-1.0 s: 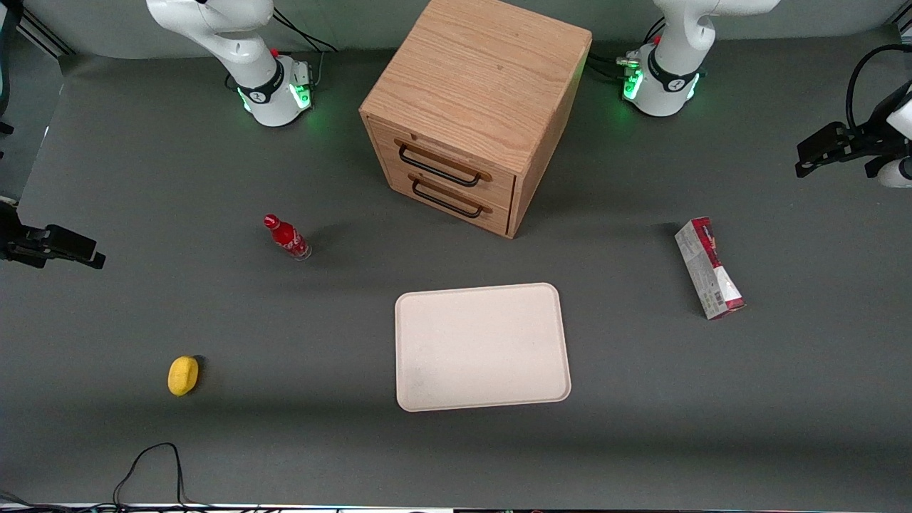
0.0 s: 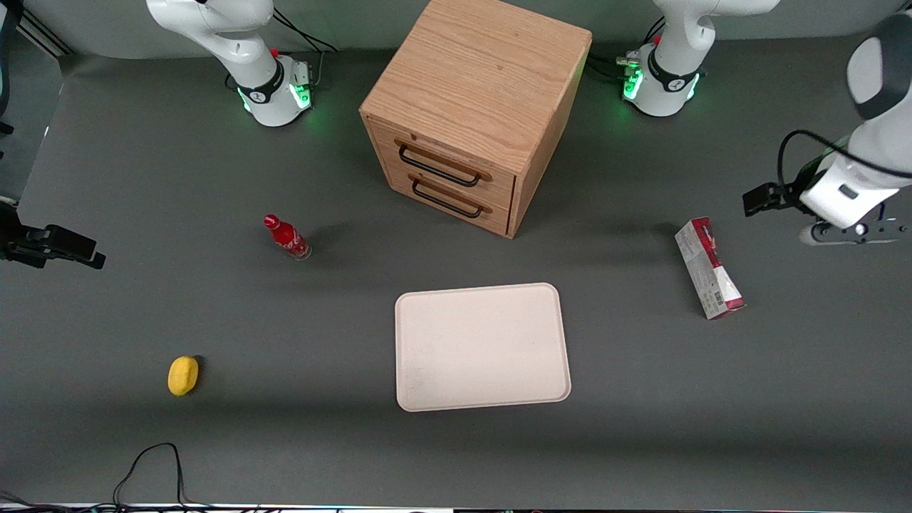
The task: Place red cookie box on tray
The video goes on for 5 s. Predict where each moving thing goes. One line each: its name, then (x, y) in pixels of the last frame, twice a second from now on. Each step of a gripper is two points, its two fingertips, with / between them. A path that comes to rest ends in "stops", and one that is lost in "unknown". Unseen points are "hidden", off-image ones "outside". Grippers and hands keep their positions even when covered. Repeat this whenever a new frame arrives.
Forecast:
red cookie box: (708, 268) (708, 268) (708, 268) (709, 269) (709, 270) (723, 275) (699, 268) (629, 279) (561, 313) (547, 333) (549, 336)
gripper: (748, 211)/(800, 208) (715, 251)/(755, 238) (699, 269)/(735, 256) (701, 271)/(720, 262) (707, 268)/(708, 267) (728, 275)/(729, 275) (718, 271)/(720, 271) (637, 274)/(639, 275) (544, 310)/(545, 310) (544, 335)/(546, 335) (540, 341)/(556, 340)

